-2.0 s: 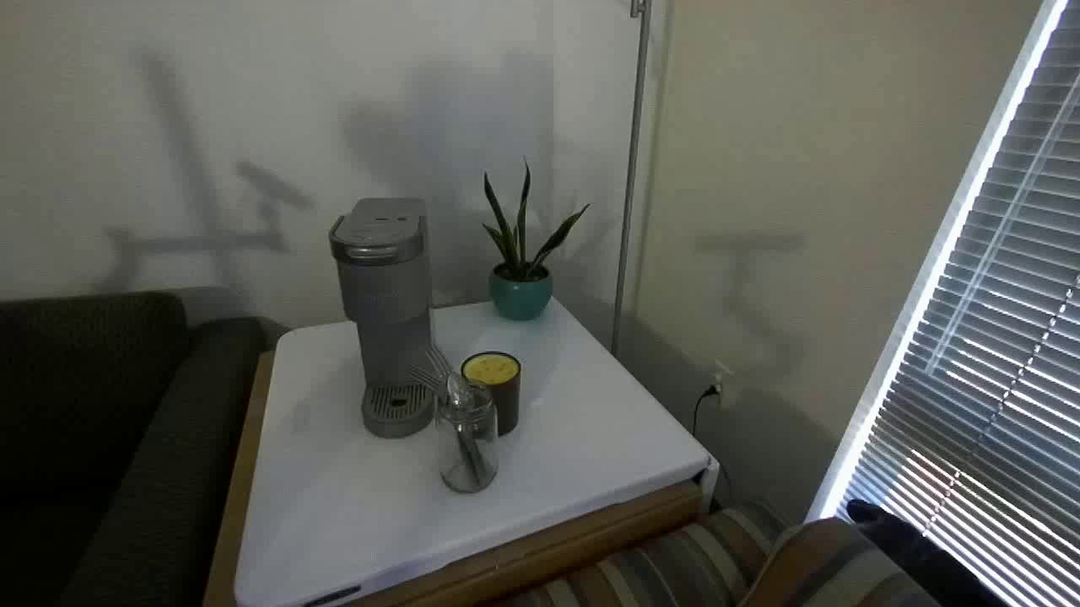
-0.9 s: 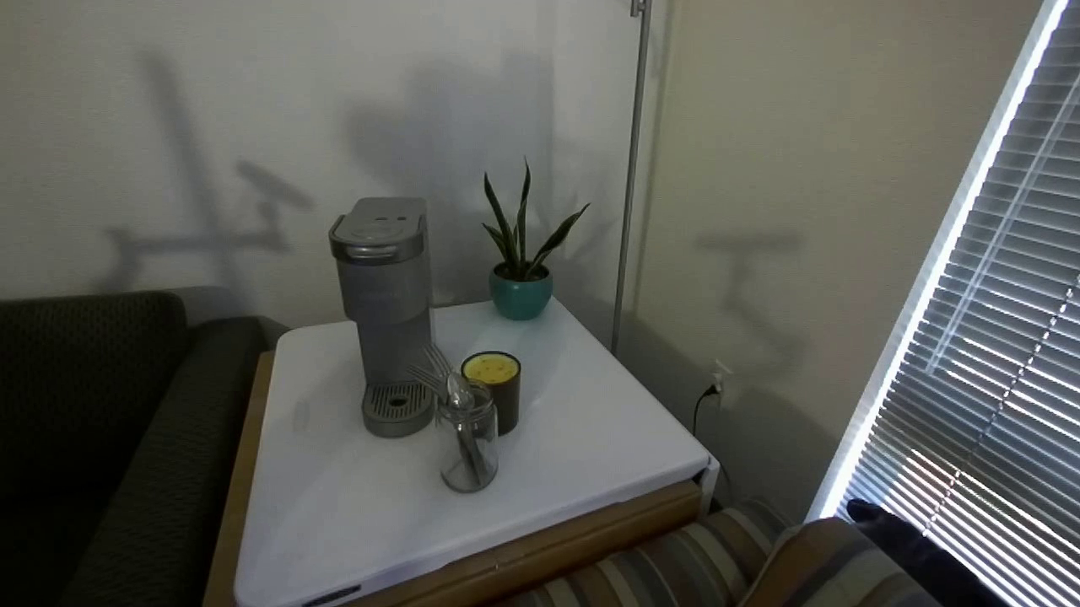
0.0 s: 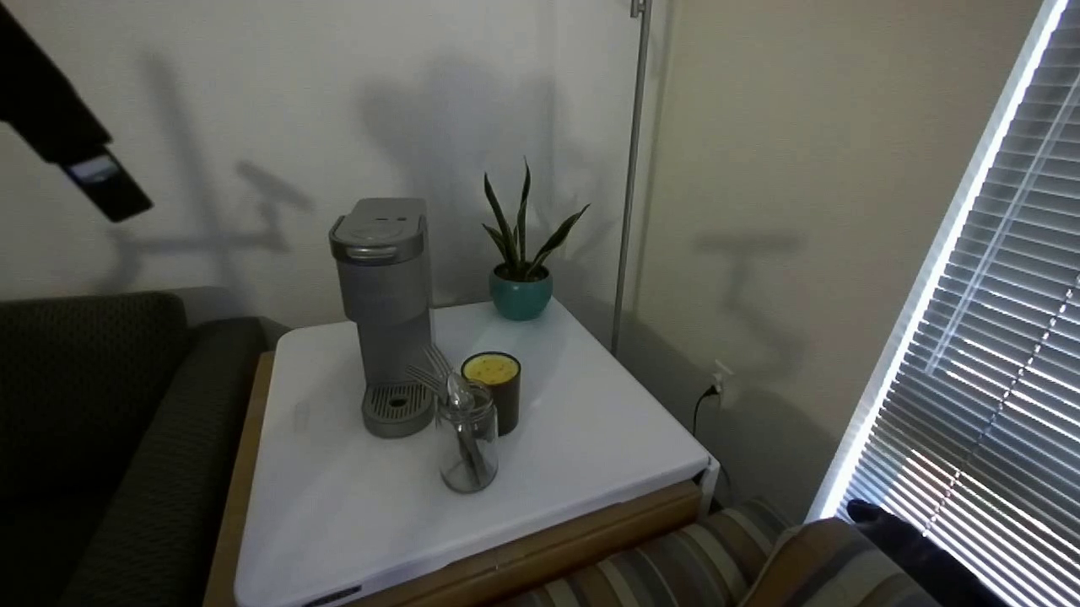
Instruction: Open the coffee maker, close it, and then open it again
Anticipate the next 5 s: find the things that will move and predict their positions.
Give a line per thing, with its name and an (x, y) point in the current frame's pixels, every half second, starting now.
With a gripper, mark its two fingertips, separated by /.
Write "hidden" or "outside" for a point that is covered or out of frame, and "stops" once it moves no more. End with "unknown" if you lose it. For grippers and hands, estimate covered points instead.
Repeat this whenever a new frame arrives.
gripper: (129, 211)/(81, 168) (231, 231)/(170, 176) (240, 238)/(186, 179) (313, 248)/(271, 193) (370, 207)/(337, 139) (378, 253)/(352, 175) (344, 367)/(331, 296) (385, 367)/(368, 298) (408, 314)/(391, 269) (404, 286)/(400, 276) (401, 265)/(401, 265)

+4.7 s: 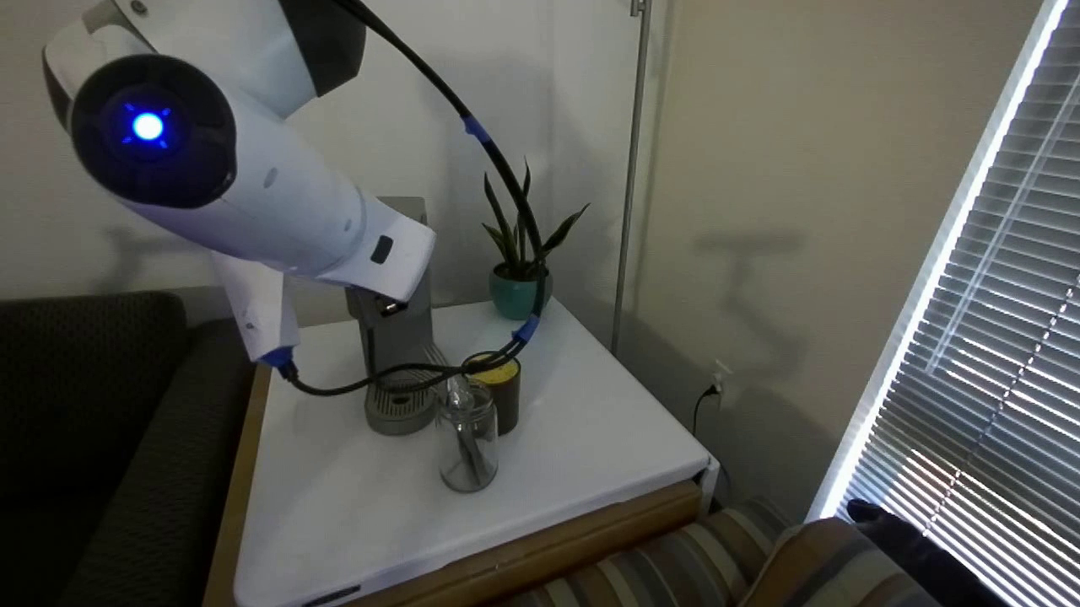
gripper: (401, 275)/(400, 275) (400, 244)/(400, 243) (397, 209)/(397, 209) (396, 207)/(396, 206) (392, 197)/(392, 197) (393, 184)/(392, 183) (391, 141)/(391, 141) (393, 153)/(392, 153) (385, 204)/(385, 203) (354, 224)/(353, 224) (339, 233)/(339, 233)

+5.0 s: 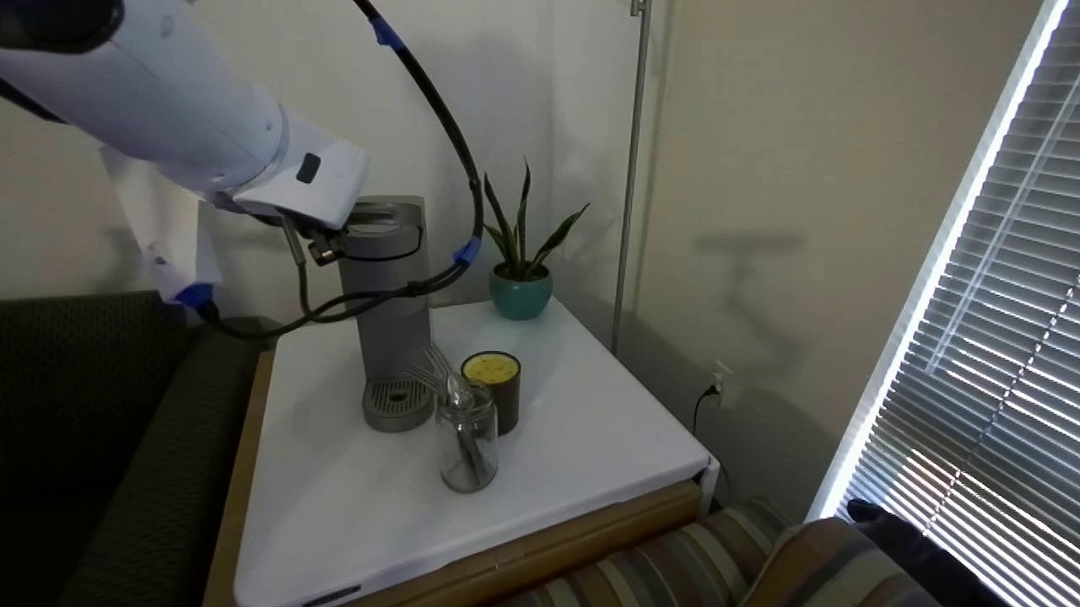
gray coffee maker: (385, 310) (386, 309) (388, 309) (390, 302) (393, 297) (393, 292) (393, 287) stops
gripper: (339, 233)/(339, 233) (343, 232)/(342, 231) (346, 224)/(346, 223) (353, 207)/(352, 206) (356, 196)/(356, 195) (356, 166)/(356, 166) (355, 151)/(355, 150) (355, 145)/(354, 145) (354, 141)/(353, 141) stops

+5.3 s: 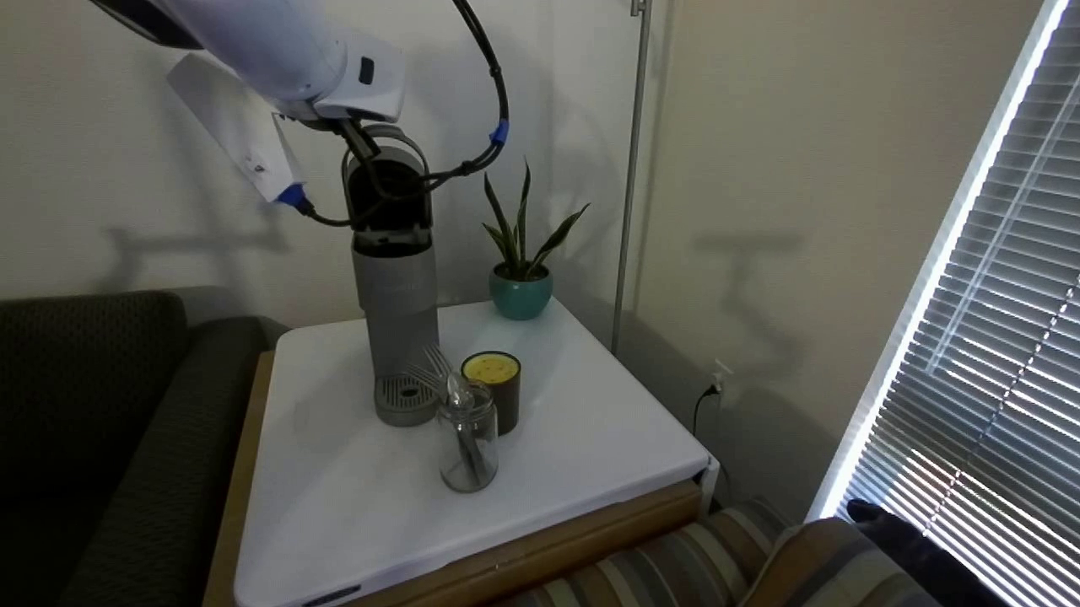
gripper: (353, 136)/(353, 136) (355, 139)/(355, 139) (358, 138)/(357, 137) (358, 124)/(357, 124) (362, 113)/(361, 113) (371, 118)/(371, 118) (388, 122)/(388, 121) (401, 131)/(401, 131) (388, 125)/(387, 125) (381, 144)/(381, 143) (382, 153)/(381, 152)

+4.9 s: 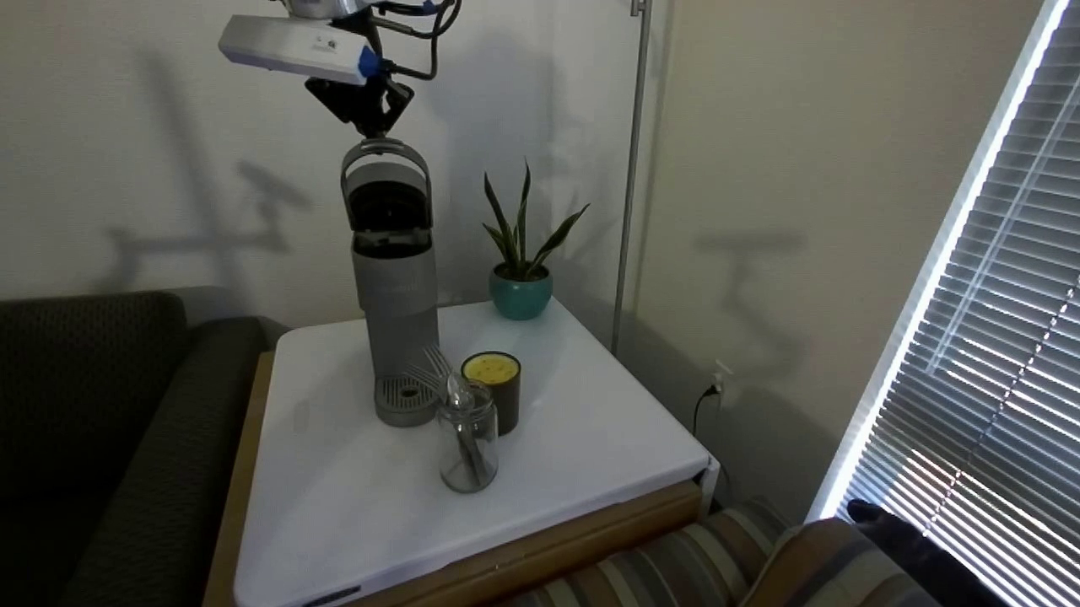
gray coffee maker: (393, 283) (393, 291) (395, 295) (395, 296) (398, 303) (398, 305) (400, 307) stops
gripper: (382, 152)/(381, 152) (381, 165)/(381, 164) (362, 176)/(361, 176) (343, 177)/(343, 177) (358, 187)/(357, 187) (353, 185)/(353, 185) (357, 194)/(357, 194) (365, 191)/(365, 191) (368, 196)/(367, 195) (370, 205)/(369, 204) (369, 205)/(368, 204)

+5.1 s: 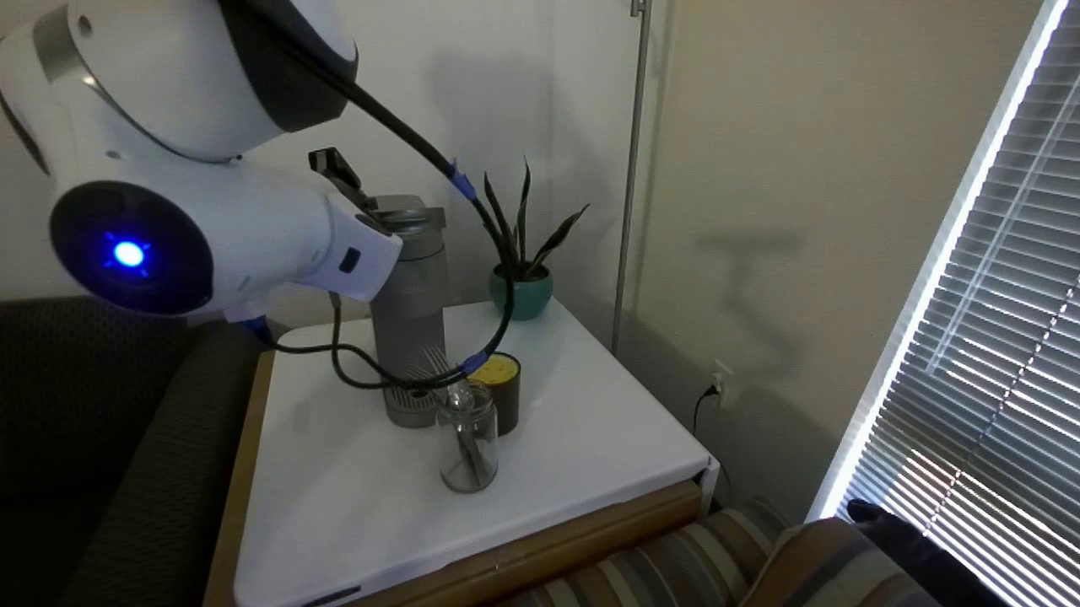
gripper: (369, 206)/(368, 205) (365, 220)/(365, 219) (363, 229)/(363, 228) (351, 225)/(350, 225) (340, 218)/(340, 218) (319, 184)/(319, 183) (336, 182)/(335, 181) (343, 236)/(343, 236) (334, 341)/(334, 340) (380, 291)/(380, 291) (405, 279)/(405, 278)

